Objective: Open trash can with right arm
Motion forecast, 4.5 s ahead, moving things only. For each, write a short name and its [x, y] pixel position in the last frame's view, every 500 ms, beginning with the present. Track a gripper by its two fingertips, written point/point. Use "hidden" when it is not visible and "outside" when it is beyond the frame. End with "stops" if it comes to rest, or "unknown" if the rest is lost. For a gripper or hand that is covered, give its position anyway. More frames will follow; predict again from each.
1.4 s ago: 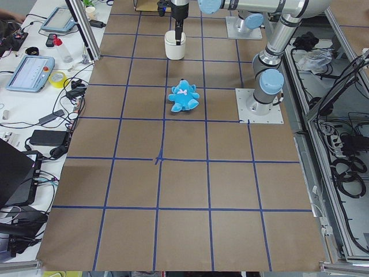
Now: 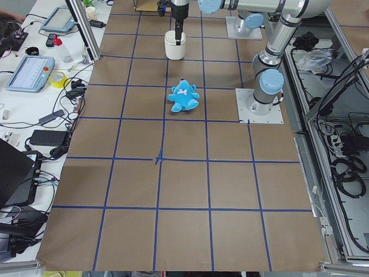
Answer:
left gripper: [175, 14]/[175, 13] [175, 14]/[175, 13] [175, 17]/[175, 15] [175, 24]/[175, 23] [175, 28]/[175, 27] [175, 32]/[175, 31] [175, 28]/[175, 27] [175, 23]/[175, 22] [175, 19]/[175, 18] [175, 19]/[175, 18]

